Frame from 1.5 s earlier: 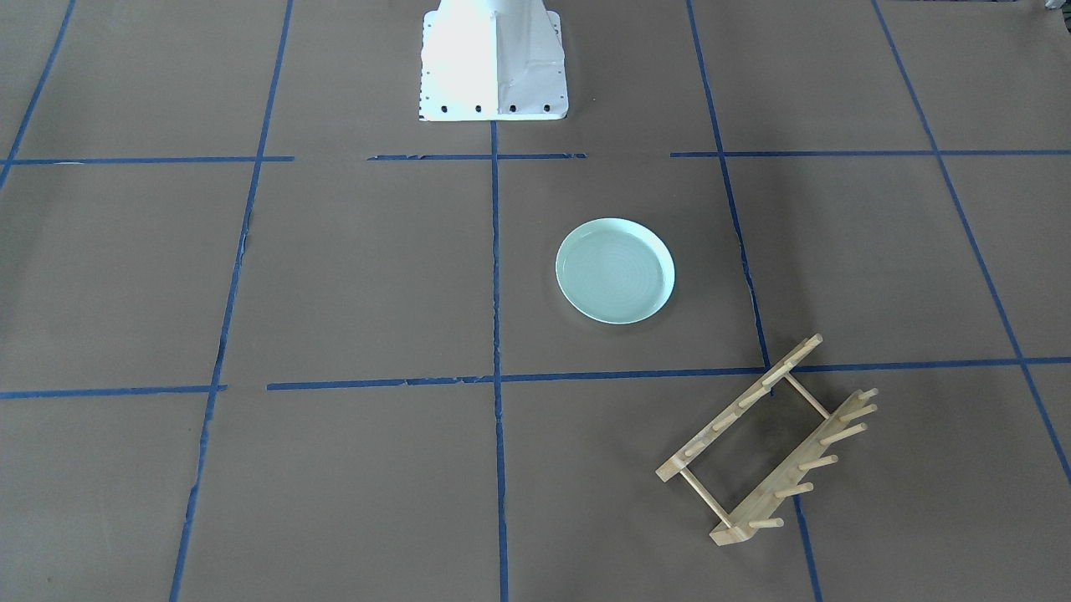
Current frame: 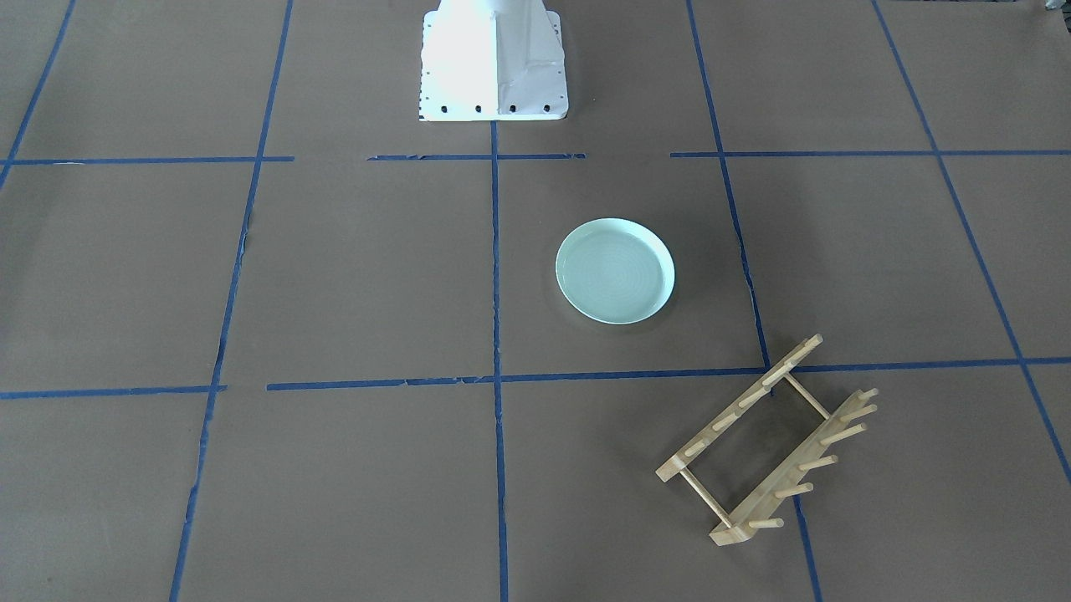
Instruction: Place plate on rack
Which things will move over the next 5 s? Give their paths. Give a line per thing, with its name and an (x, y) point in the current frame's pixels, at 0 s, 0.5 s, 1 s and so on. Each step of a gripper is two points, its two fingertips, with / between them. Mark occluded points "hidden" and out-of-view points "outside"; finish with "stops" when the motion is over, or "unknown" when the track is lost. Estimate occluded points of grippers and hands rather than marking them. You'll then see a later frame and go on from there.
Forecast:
pale green plate: (614, 271) (614, 271) (614, 271) (614, 271) (614, 271) (614, 271) (614, 271) (614, 271) (634, 253) (653, 234) (686, 208)
robot's left gripper: outside/(1006, 214) (866, 210)/(791, 202) (714, 227)/(645, 231) (625, 242)/(564, 252) (598, 269)/(542, 277) (586, 270)/(540, 276) (581, 272)/(543, 276) (575, 273)/(547, 276) (561, 272)/(559, 272) (573, 237)/(571, 237) (631, 189)/(629, 189)

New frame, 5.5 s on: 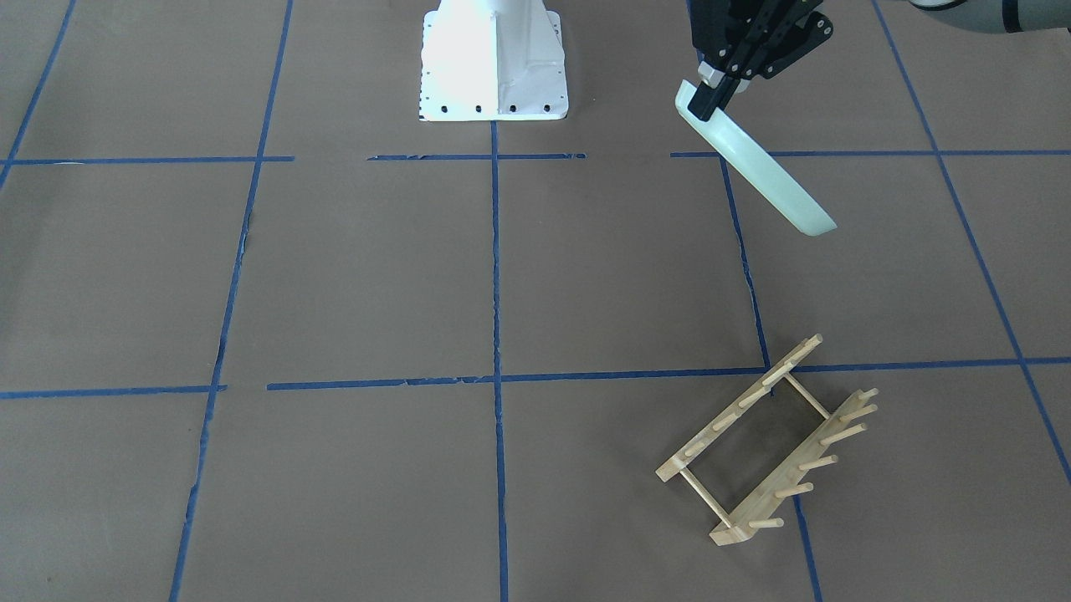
pale green plate: (755, 159) (773, 232) (791, 305) (808, 377) (810, 404) (811, 432) (806, 450) (788, 451) (779, 452) (771, 454) (762, 463)
robot's left gripper: (711, 116)/(708, 115) (757, 124)/(756, 122) (795, 220)/(795, 218) (810, 323)/(810, 321) (810, 384)/(810, 383) (813, 407)/(812, 407) (799, 413)/(799, 412) (784, 417)/(784, 417) (768, 419)/(768, 419) (770, 427)/(769, 426) (777, 432)/(766, 420)

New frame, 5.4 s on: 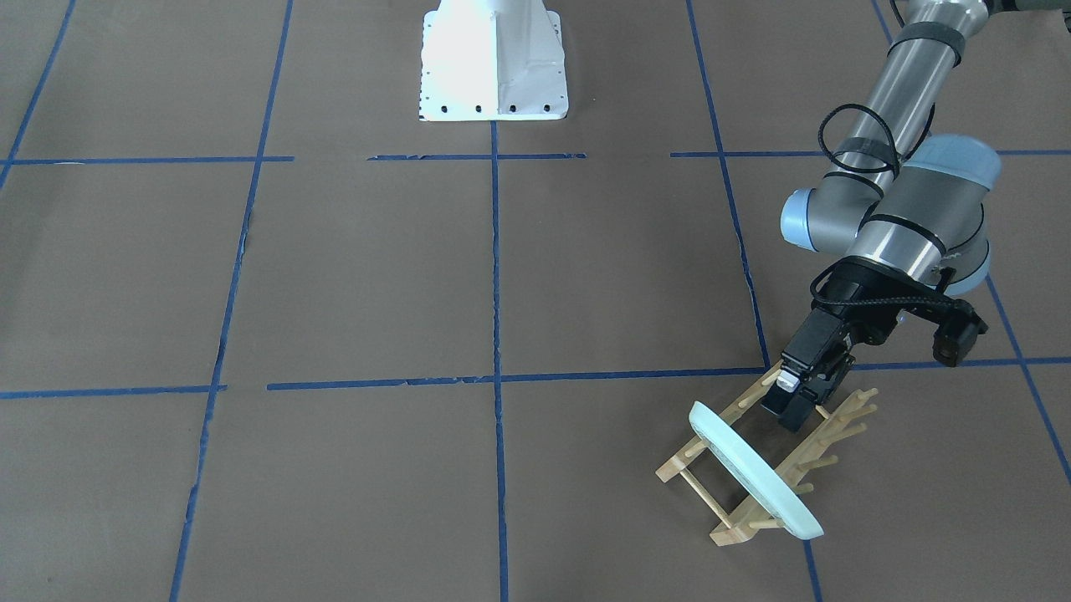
robot's left gripper: (793, 432)/(772, 413) (857, 418)/(815, 396) (963, 363)/(898, 344) (1046, 317)/(961, 302) outside/(1069, 270) outside outside stops

